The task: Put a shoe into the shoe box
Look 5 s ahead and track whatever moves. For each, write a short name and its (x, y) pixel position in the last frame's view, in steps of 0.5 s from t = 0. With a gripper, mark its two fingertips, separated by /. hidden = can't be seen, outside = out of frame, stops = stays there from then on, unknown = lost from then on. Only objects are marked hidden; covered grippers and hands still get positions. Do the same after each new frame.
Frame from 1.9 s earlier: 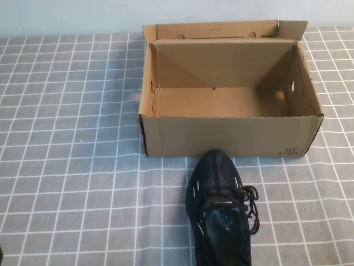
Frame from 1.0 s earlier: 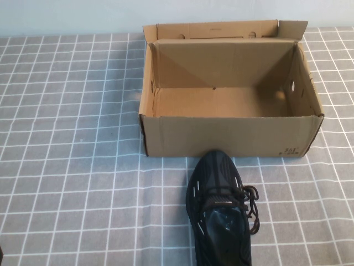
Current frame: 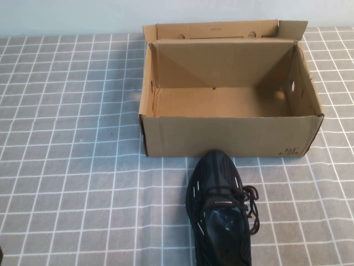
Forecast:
black shoe: (220, 215) (220, 215) (220, 215) (220, 215) (221, 215) (236, 225) (259, 222) (253, 221) (244, 225) (228, 216) (195, 176)
robot's left gripper: outside outside outside outside outside outside outside outside outside outside (37, 160)/(37, 160)
robot's right gripper: outside outside (266, 196)/(266, 196) (224, 211)/(230, 187) (223, 213)/(228, 192) (232, 211)/(232, 210) (264, 196)/(264, 195) (257, 189)/(257, 188) (249, 194)/(249, 193) (242, 191)/(242, 190) (201, 129)/(202, 128)

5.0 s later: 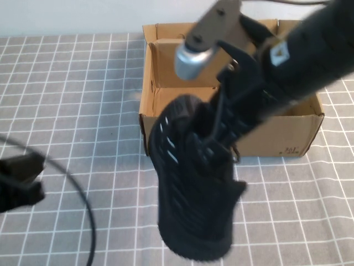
black shoe: (195, 176) (185, 112) (194, 80) (197, 80) (201, 78) (209, 78) (217, 90) (217, 74) (217, 58) (221, 68) (226, 79)
robot's left gripper: (37, 160)/(37, 160) (141, 95)/(141, 95) (194, 84)/(202, 91) (180, 70)/(216, 95) (185, 78)/(211, 95) (195, 85)/(201, 89) (202, 101)/(204, 102) (175, 61)/(178, 64) (196, 40)/(197, 42) (209, 56)/(209, 57) (209, 68)/(210, 70)
robot's right gripper: (201, 129)/(202, 128) (194, 71)/(195, 70) (208, 35)/(209, 35) (208, 37)/(208, 37) (203, 37)/(204, 37) (207, 40)/(207, 40) (199, 45)/(211, 40) outside (298, 56)/(299, 56) (329, 75)/(329, 75) (327, 76)/(327, 76)

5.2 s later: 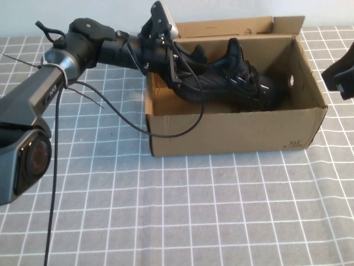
black shoe: (228, 83) (222, 82) (221, 89) (221, 89) (221, 89) (221, 89) (220, 89) (220, 89) (219, 88) (224, 85) (224, 84)
cardboard shoe box: (231, 90) (231, 86) (231, 86) (231, 86) (231, 86) (230, 86) (230, 86) (230, 86) (230, 85) (235, 83) (235, 83)
robot's left gripper: (207, 65)/(208, 67) (203, 68)/(205, 73) (199, 39)/(208, 55) (183, 21)/(184, 22) (190, 46)/(190, 46) (182, 65)/(202, 72) (178, 72)/(199, 77) (184, 76)/(190, 78) (190, 70)/(190, 70) (198, 66)/(198, 66) (199, 63)/(199, 63)
robot's right gripper: (329, 81)/(329, 81) (330, 86)/(331, 86) (330, 87)/(330, 87) (330, 87)/(330, 87) (330, 87)/(330, 87) (330, 88)/(330, 88) (326, 121)/(326, 121) (326, 120)/(326, 120) (325, 118)/(325, 118) stops

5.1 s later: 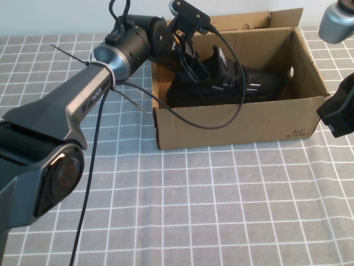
robot's left gripper: (200, 63)/(201, 63) (194, 59)/(207, 69) (164, 19)/(165, 20) (127, 27)/(127, 27) (21, 158)/(21, 158) (29, 229)/(29, 229) (50, 255)/(50, 255) (51, 257)/(51, 257) (51, 257)/(51, 257) (51, 257)/(51, 257) (35, 241)/(35, 241)
robot's right gripper: (324, 117)/(324, 117) (325, 117)/(325, 116) outside outside outside outside outside outside outside stops

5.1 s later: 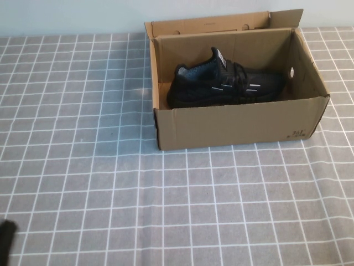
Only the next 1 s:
robot's left gripper: (13, 226)/(13, 226) (3, 249)/(3, 249) (4, 251)/(4, 251)

